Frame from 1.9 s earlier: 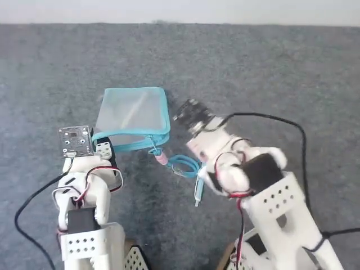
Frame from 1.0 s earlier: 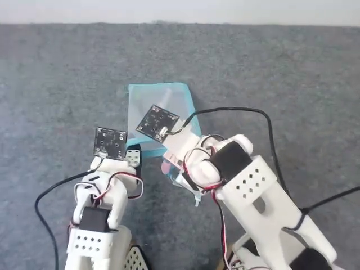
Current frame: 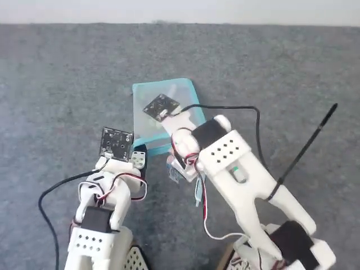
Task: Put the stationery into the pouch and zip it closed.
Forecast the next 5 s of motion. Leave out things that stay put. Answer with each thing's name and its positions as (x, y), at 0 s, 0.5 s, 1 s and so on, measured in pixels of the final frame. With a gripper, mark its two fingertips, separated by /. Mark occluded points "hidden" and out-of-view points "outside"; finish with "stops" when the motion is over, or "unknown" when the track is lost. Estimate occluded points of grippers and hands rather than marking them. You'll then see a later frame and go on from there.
translucent blue zipper pouch: (168, 117) (167, 118) (166, 120) (166, 120) (166, 120) (166, 120) (166, 120) (166, 120) (161, 119) (152, 117) (154, 116)
green-tipped pen: (150, 111) (148, 110) (147, 109) (147, 109) (147, 109) (147, 109) (147, 109) (147, 109) (143, 109) (135, 109) (134, 108)
pink eraser: hidden hidden hidden hidden hidden (248, 146) (244, 145) (199, 161) hidden hidden hidden
right gripper: (176, 151)/(187, 143) (207, 145)/(222, 138) (233, 146)/(249, 140) (242, 151)/(258, 144) (248, 154)/(261, 147) (247, 153)/(255, 147) (244, 152)/(252, 146) (201, 168)/(207, 160) (176, 160)/(182, 153) (158, 137)/(166, 131) (164, 126)/(179, 117)

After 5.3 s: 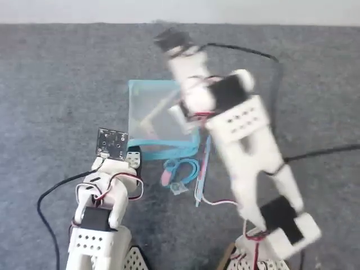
pink eraser: (151, 131) (156, 120) (161, 111) (164, 104) (164, 104) (164, 104) hidden hidden hidden hidden hidden
green and white glue stick: hidden (232, 162) (232, 162) (231, 161) (211, 164) (175, 168) hidden hidden hidden hidden hidden
right gripper: (183, 113)/(199, 105) (222, 157)/(240, 148) (226, 162)/(238, 155) (227, 165)/(236, 159) (211, 172)/(219, 164) (177, 177)/(183, 169) (165, 157)/(172, 150) (154, 141)/(163, 133) (145, 138)/(161, 124) (162, 144)/(185, 124) (179, 151)/(208, 123)

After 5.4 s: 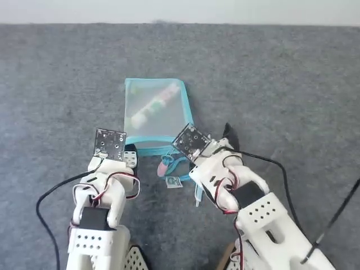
right gripper: (192, 156)/(227, 123) (187, 159)/(210, 132) (189, 157)/(198, 149) (190, 157)/(195, 153) (192, 159)/(198, 155) (202, 168)/(207, 164) (199, 178)/(204, 174) (203, 178)/(208, 174) (237, 145)/(244, 143) (198, 170)/(210, 163) (204, 168)/(218, 160)

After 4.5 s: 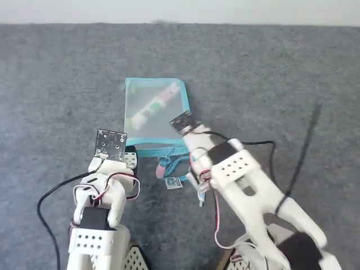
light blue pen: (205, 170) (209, 168) (214, 163) (218, 160) (217, 161) (233, 156) (209, 146) (194, 159) (182, 170) (171, 152) (158, 134)
right gripper: (198, 170)/(210, 163) (204, 168)/(218, 160) (208, 164)/(221, 157) (213, 162)/(223, 157) (215, 166)/(221, 163) (232, 160)/(238, 158) (214, 158)/(219, 154) (200, 169)/(205, 165) (190, 178)/(194, 173) (175, 160)/(180, 155) (159, 140)/(164, 135)

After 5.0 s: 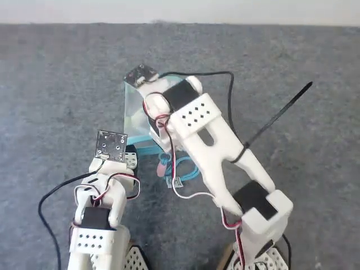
light blue pen: (158, 134) (149, 141) (156, 145) (156, 145) (156, 145) (156, 145) (156, 145) (156, 145) (164, 145) (175, 146) (176, 150)
right gripper: (159, 140)/(164, 135) (143, 146)/(156, 136) (180, 140)/(192, 130) (175, 162)/(187, 151) (168, 165)/(180, 154) (163, 158)/(173, 149) (162, 157)/(171, 149) (161, 156)/(170, 149) (170, 153)/(175, 148) (193, 140)/(201, 136) (213, 127)/(224, 122)

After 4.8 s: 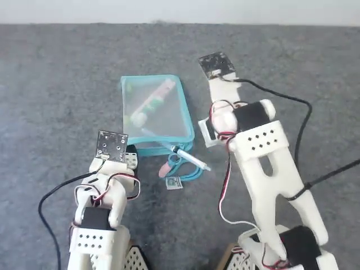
translucent blue zipper pouch: (156, 115) (156, 115) (156, 115) (156, 115) (156, 116) (151, 119) (145, 121) stops
white pen: (150, 99) (150, 99) (150, 99) (150, 99) (150, 99) (146, 103) (141, 107) stops
green-tipped pen: (128, 103) (128, 103) (128, 103) (128, 103) (128, 104) (124, 108) (118, 110) stops
pink eraser: (165, 91) (165, 91) (165, 91) (165, 91) (165, 91) (162, 97) (158, 102) stops
green and white glue stick: (148, 111) (147, 111) (147, 111) (147, 111) (147, 111) (142, 115) (138, 115) stops
light blue pen: (176, 150) (176, 150) (175, 150) (169, 143) (160, 132) (155, 132) (151, 127) (155, 119) stops
left gripper: (124, 141)/(128, 141) (124, 141)/(128, 141) (124, 141)/(128, 141) (124, 141)/(128, 141) (124, 141)/(128, 141) (115, 140)/(119, 140) (106, 136)/(110, 135) (107, 133)/(110, 132) (107, 137)/(111, 137) stops
right gripper: (213, 127)/(224, 122) (206, 143)/(216, 137) (189, 161)/(198, 154) (176, 161)/(183, 155) (169, 154)/(176, 148) (188, 149)/(193, 144) (186, 158)/(196, 145) (181, 161)/(201, 137) (178, 163)/(201, 133) (173, 165)/(195, 123) (172, 162)/(195, 121)

